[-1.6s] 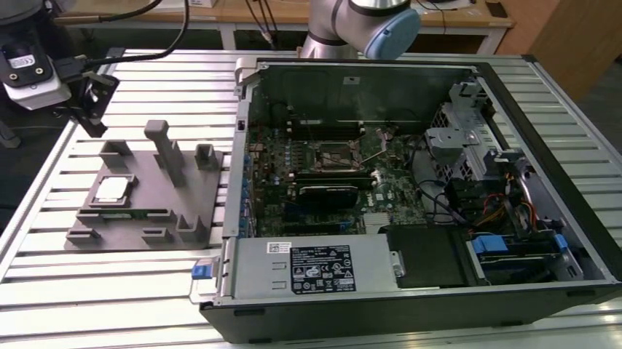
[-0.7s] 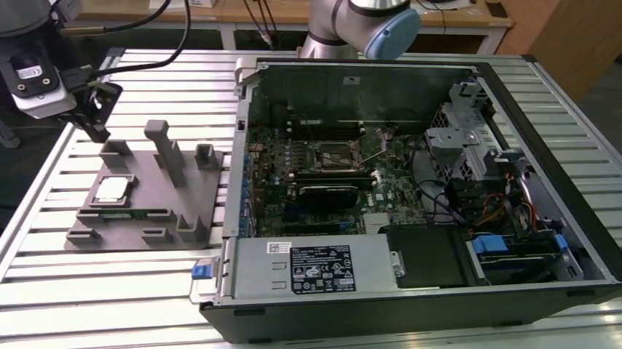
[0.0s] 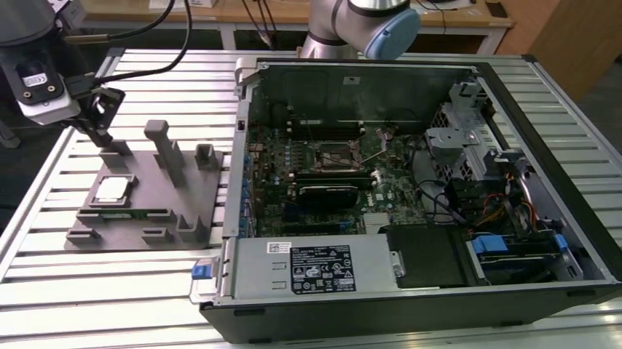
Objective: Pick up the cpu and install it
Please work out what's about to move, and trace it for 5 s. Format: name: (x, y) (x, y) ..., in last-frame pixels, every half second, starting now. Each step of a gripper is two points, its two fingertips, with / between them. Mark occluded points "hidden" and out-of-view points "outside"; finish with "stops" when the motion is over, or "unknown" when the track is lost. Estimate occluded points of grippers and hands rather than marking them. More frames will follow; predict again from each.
gripper: (110, 148)/(110, 148) (112, 150)/(111, 150) (113, 152)/(112, 152) (114, 154)/(114, 154) (115, 156)/(115, 156) (116, 158)/(115, 158) (116, 160)/(115, 160) (116, 162)/(115, 162) stops

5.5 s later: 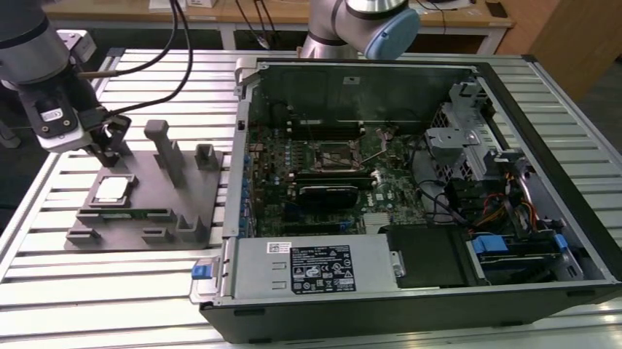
gripper: (117, 168)/(116, 168) (117, 170)/(117, 170) (117, 172)/(117, 172) (118, 173)/(117, 173) (118, 175)/(117, 175) (117, 176)/(117, 176) (116, 177)/(116, 177) stops

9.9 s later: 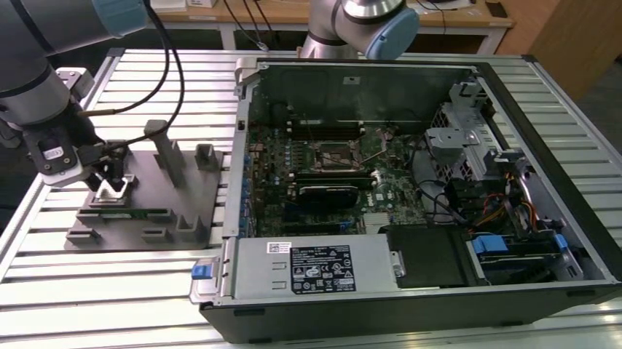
gripper: (122, 191)/(107, 191) (126, 191)/(100, 190) (130, 190)/(94, 189) (131, 190)/(93, 189) (132, 190)/(93, 190) (133, 192)/(94, 191) stops

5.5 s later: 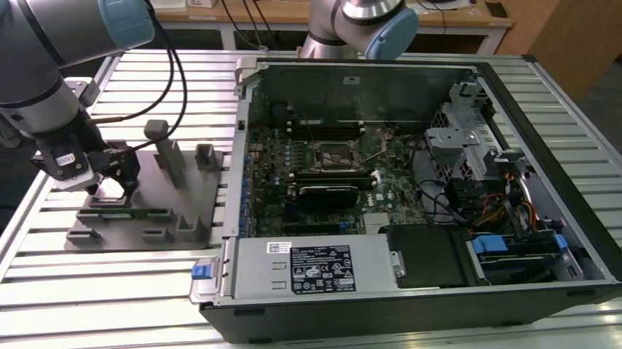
silver square CPU: (112, 189) (112, 189) (112, 189) (112, 189) (112, 189) (112, 189) (112, 188) (110, 186) (108, 184) (106, 182) (104, 179)

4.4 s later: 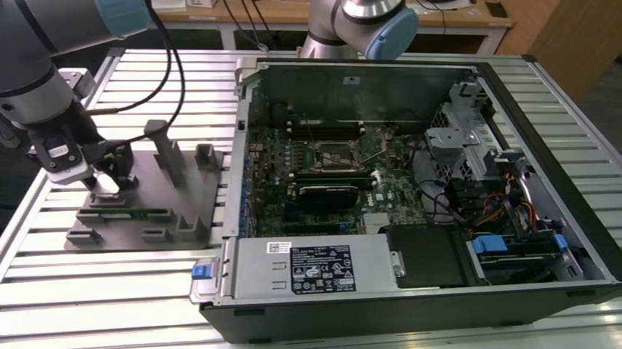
silver square CPU: (107, 182) (104, 179) (102, 177) (99, 173) (96, 169) (93, 164) (89, 160) (86, 155) (82, 150) (79, 146) (76, 142)
gripper: (128, 190)/(102, 190) (126, 188)/(100, 188) (124, 184)/(97, 184) (122, 181)/(94, 181) (119, 177)/(91, 177) (116, 172)/(88, 172) (113, 168)/(84, 167) (110, 164)/(81, 163) (108, 160)/(78, 160) (105, 156)/(75, 156) (102, 152)/(72, 151)

